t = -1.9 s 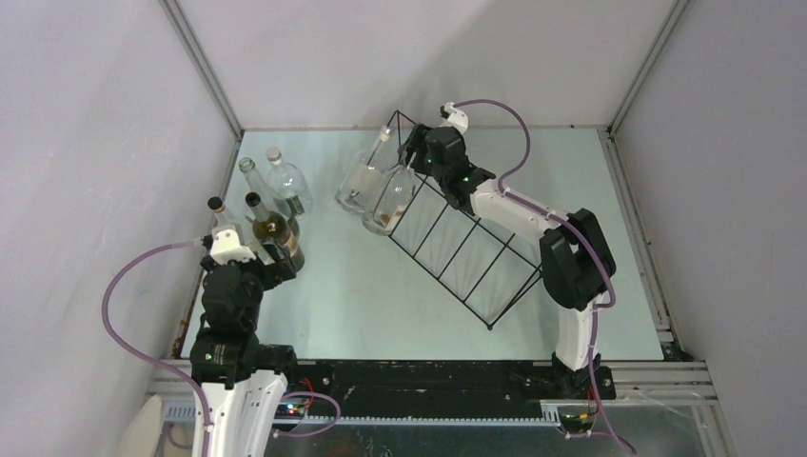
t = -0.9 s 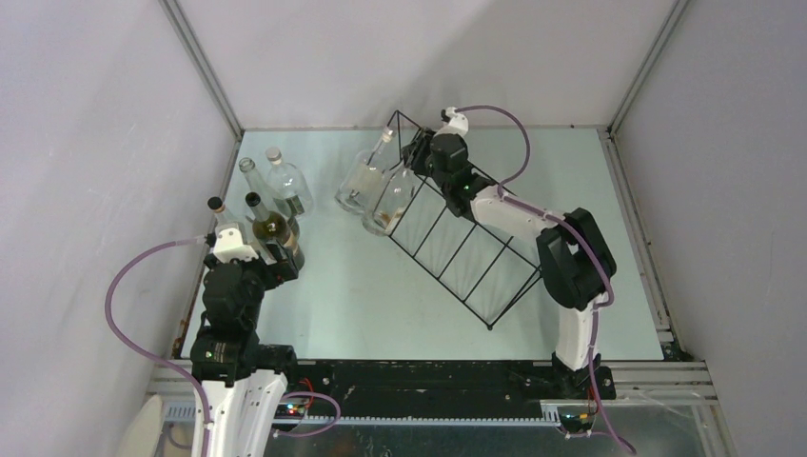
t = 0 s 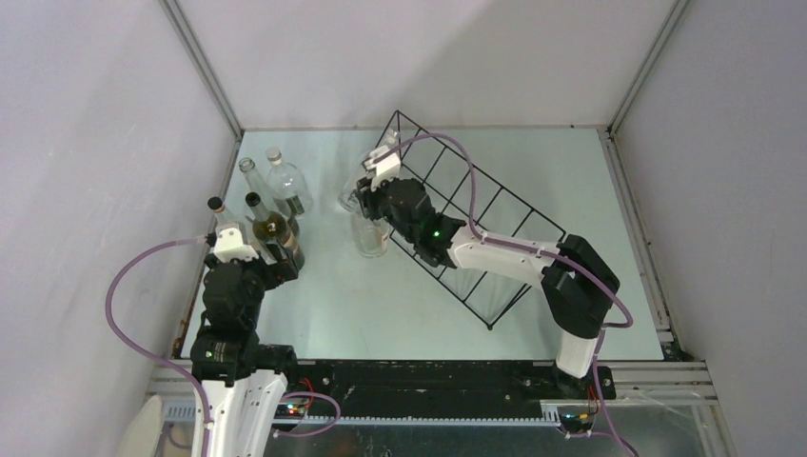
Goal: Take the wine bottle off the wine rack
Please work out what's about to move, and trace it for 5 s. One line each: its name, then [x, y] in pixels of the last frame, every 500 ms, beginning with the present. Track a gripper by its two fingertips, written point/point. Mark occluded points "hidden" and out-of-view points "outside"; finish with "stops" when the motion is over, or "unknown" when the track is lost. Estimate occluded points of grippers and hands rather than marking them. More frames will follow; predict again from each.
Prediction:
clear bottle with black cap: [369, 225] [366, 248] [371, 280] [372, 281] [372, 282] [372, 282] [372, 282] [372, 281] [368, 279] [341, 259] [330, 234]
robot's left gripper: [252, 258]/[289, 248] [253, 257]/[291, 248] [244, 258]/[282, 247] [231, 255]/[270, 245] [261, 241]/[298, 239] [322, 229]/[357, 238] [352, 243]/[384, 252] [361, 244]/[377, 248] [358, 241]/[369, 244] [330, 218]/[342, 220] [321, 187]/[332, 188]
robot's right gripper: [357, 188]/[367, 182] [346, 220]/[356, 212] [350, 256]/[360, 246] [346, 258]/[369, 237] [413, 200]/[445, 187] [437, 207]/[469, 199] [457, 224]/[488, 219] [467, 236]/[497, 231] [474, 242]/[502, 238] [473, 247]/[501, 244] [471, 249]/[499, 247]

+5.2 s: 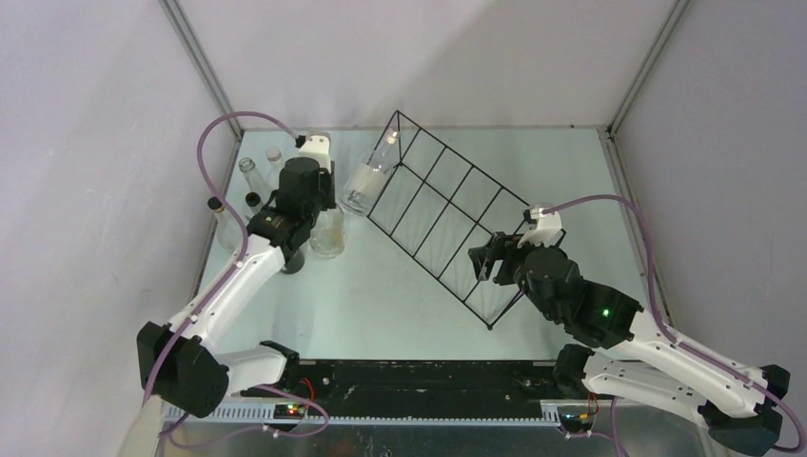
clear bottle with black cap: [327, 226] [314, 222] [313, 217] stops
robot's left gripper: [317, 183]/[329, 184] [302, 180]/[313, 180] [299, 173]/[310, 173] [283, 159]/[310, 155] [262, 143]/[303, 137] [258, 167]/[299, 160] [254, 168]/[296, 160] [254, 170]/[295, 162] [242, 186]/[284, 176] [245, 213]/[286, 202] [240, 236]/[280, 226]
robot's right gripper: [471, 249]/[499, 246] [469, 251]/[496, 248] [466, 254]/[494, 252] [466, 255]/[493, 252] [443, 237]/[470, 235] [393, 151]/[419, 154] [375, 134]/[399, 140] [381, 134]/[403, 143] [377, 136]/[394, 143] [380, 137]/[391, 141] [371, 142]/[382, 143]

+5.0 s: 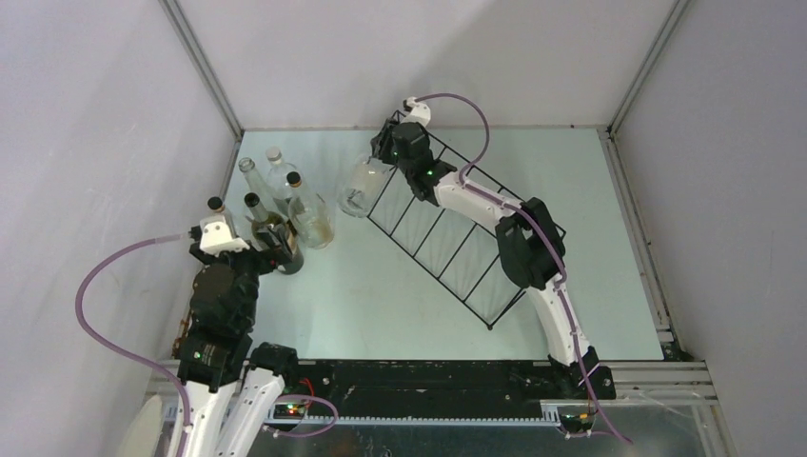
clear bottle with silver cap: [364, 183] [349, 199] [358, 228] [367, 258] [382, 280] [394, 294] stops
robot's left gripper: [240, 235]/[280, 225] [237, 245]/[276, 232] [235, 246]/[274, 233] [235, 246]/[274, 233] [236, 245]/[275, 233] [238, 244]/[278, 233] [241, 244]/[281, 233] [286, 225]/[324, 228] [373, 237]/[409, 256] [385, 254]/[418, 270] [389, 259]/[415, 271]
robot's right gripper: [373, 140]/[384, 143] [344, 161]/[356, 158] [342, 185]/[353, 178] [351, 223]/[363, 214] [367, 253]/[379, 244] [376, 273]/[388, 264] [381, 272]/[402, 260] [423, 236]/[451, 230] [476, 242]/[503, 244] [478, 256]/[505, 258] [474, 259]/[500, 261]

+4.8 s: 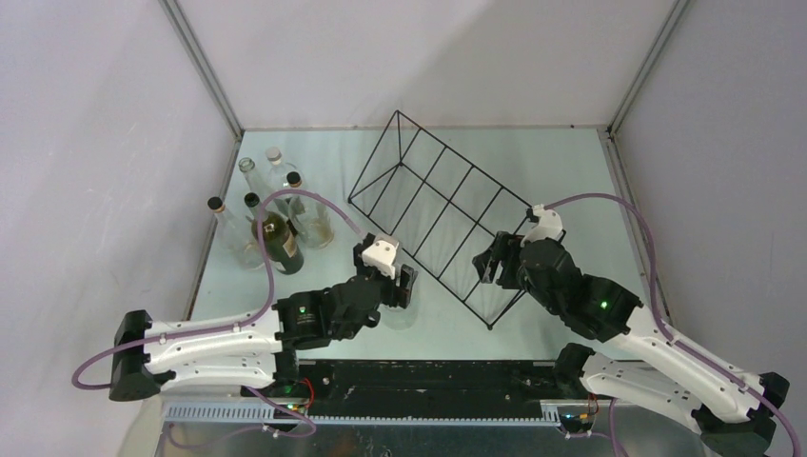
clear bottle with silver cap: [397, 297] [397, 297] [392, 295] [348, 277] [322, 260] [318, 252] stops
robot's left gripper: [389, 258]/[416, 271] [388, 263]/[410, 273] [391, 263]/[404, 269] [332, 245]/[346, 246] [298, 230]/[311, 227] [299, 216]/[313, 214] [281, 210]/[318, 202] [270, 213]/[309, 205] [262, 254]/[300, 245] [260, 258]/[298, 250] [260, 259]/[299, 251]
robot's right gripper: [475, 258]/[501, 260] [473, 260]/[498, 261] [475, 264]/[500, 265] [474, 269]/[499, 269] [468, 271]/[493, 271] [467, 273]/[491, 272] [466, 274]/[491, 273] [469, 273]/[494, 272] [482, 271]/[514, 270] [518, 271]/[552, 275] [528, 272]/[563, 280]

